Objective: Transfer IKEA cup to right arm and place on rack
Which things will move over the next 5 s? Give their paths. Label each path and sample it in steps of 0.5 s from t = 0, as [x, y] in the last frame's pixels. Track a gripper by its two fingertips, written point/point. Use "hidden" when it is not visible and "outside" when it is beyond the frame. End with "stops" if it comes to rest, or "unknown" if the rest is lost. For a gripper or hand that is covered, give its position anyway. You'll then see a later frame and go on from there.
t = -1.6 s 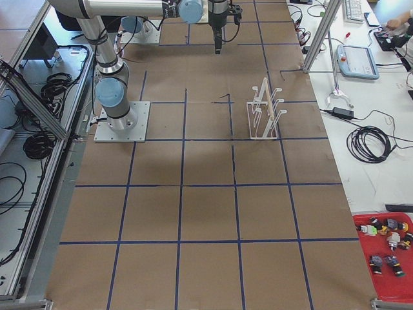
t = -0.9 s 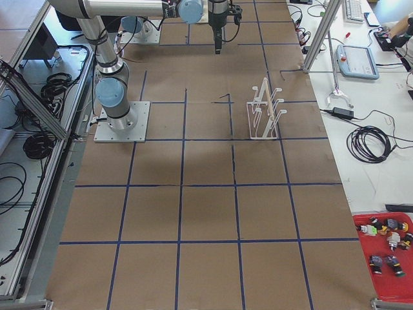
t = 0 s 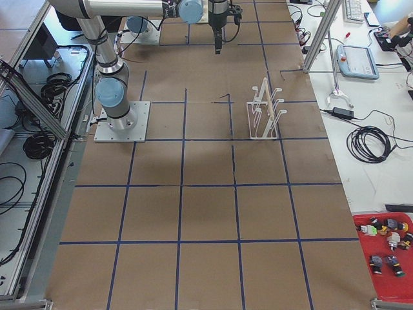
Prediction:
light blue cup: hidden hidden hidden hidden hidden hidden hidden [220, 7] [225, 2] [234, 2] [244, 1]
robot's left gripper: outside outside outside/[220, 0] [217, 5]/[218, 12] [218, 9]/[218, 16] [218, 11]/[219, 17] [218, 14]/[218, 15] [221, 10]/[221, 10] outside outside outside
robot's right gripper: [217, 41]/[218, 54] [217, 41]/[218, 54] [217, 41]/[218, 54] [217, 41]/[218, 54] [224, 41]/[225, 54] [228, 37]/[231, 52] [230, 31]/[230, 48] [230, 32]/[226, 50] [229, 24]/[224, 42] [231, 15]/[227, 34] [232, 13]/[228, 31]

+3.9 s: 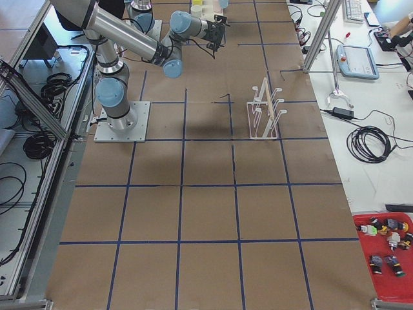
light blue cup: [223, 2] [232, 2] [241, 2] [250, 1] [245, 9] [240, 16] [236, 22] stops
robot's left gripper: outside outside outside outside [238, 10]/[238, 10] [231, 19]/[231, 20] [229, 22]/[229, 22] stops
robot's right gripper: [229, 26]/[224, 45] [231, 16]/[227, 35] [231, 13]/[228, 31] [233, 15]/[229, 32] [233, 25]/[226, 40] [234, 24]/[227, 40] [234, 27]/[226, 41] [235, 24]/[227, 39] [239, 21]/[230, 36] stops

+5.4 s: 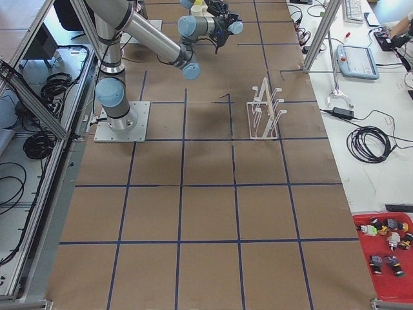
light blue cup: [235, 25] [235, 25] [236, 25] [239, 25] [246, 29] [257, 39] [269, 50] [279, 63] [286, 75] [286, 79] [283, 86]
robot's left gripper: [227, 22]/[227, 22] [228, 22]/[227, 22] [232, 19]/[225, 20] [238, 11]/[227, 13] [244, 4]/[236, 6] outside/[252, 1] outside/[248, 0] outside outside outside outside
robot's right gripper: [241, 21]/[234, 33] [241, 21]/[234, 32] [241, 20]/[235, 31] [242, 20]/[236, 31] [249, 21]/[243, 32] [262, 28]/[258, 42] [271, 42]/[269, 57] [282, 53]/[283, 65] [291, 68]/[292, 80] [291, 74]/[293, 85] [287, 75]/[289, 86]

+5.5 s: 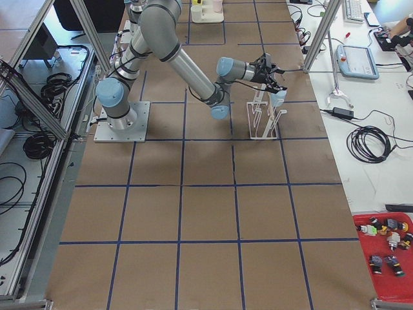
cream white cup: [197, 13] [197, 13] [197, 13] [197, 13] [199, 9] hidden hidden hidden hidden [261, 0] [257, 5]
robot's left gripper: outside/[201, 2] [199, 7]/[199, 14] [198, 11]/[198, 18] [197, 12]/[197, 17] [197, 13]/[197, 14] outside outside outside outside outside [245, 6]/[245, 5]
robot's right gripper: [285, 73]/[287, 89] [285, 67]/[288, 83] [280, 43]/[282, 60] [260, 19]/[262, 40] [249, 16]/[247, 37] [248, 17]/[243, 37] stops

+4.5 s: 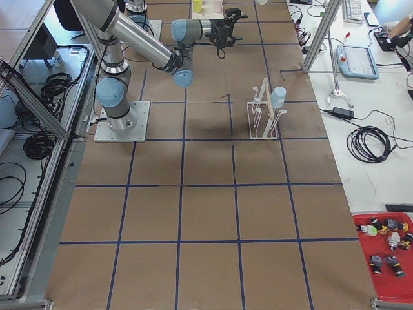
cream white cup: [261, 0] [257, 5] [252, 10] [248, 14] [246, 16] [244, 18] [243, 19] stops
robot's left gripper: outside [246, 5]/[245, 5] [245, 11]/[244, 11] [239, 16]/[239, 16] [234, 18]/[234, 17] [235, 17]/[234, 17] [235, 17]/[235, 17] [236, 18]/[235, 18] [236, 18]/[235, 18] [236, 17]/[235, 17] [243, 15]/[235, 15]
robot's right gripper: [248, 18]/[243, 37] [247, 19]/[241, 38] [243, 19]/[235, 36] [241, 14]/[233, 30] [245, 13]/[237, 29] [246, 14]/[237, 29] [246, 13]/[238, 29] [247, 14]/[239, 30] stops

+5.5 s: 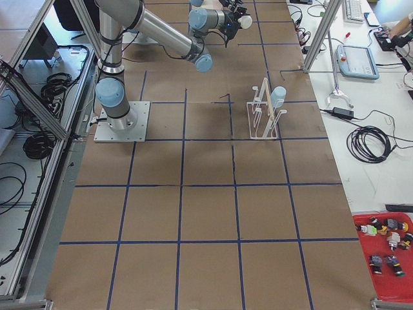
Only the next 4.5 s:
cream white cup: [245, 21] [255, 31] [266, 44] [277, 65] [288, 85] [289, 95] [287, 103] [285, 109] [283, 113] [281, 118]
robot's left gripper: [247, 10]/[238, 10] outside outside outside outside outside stops
robot's right gripper: [250, 16]/[244, 27] [265, 27]/[259, 40] [275, 41]/[272, 56] [286, 58]/[285, 72] [293, 79]/[294, 91] [296, 91]/[298, 103] [292, 96]/[293, 108] [288, 98]/[289, 112] [289, 94]/[290, 110] [291, 82]/[292, 98]

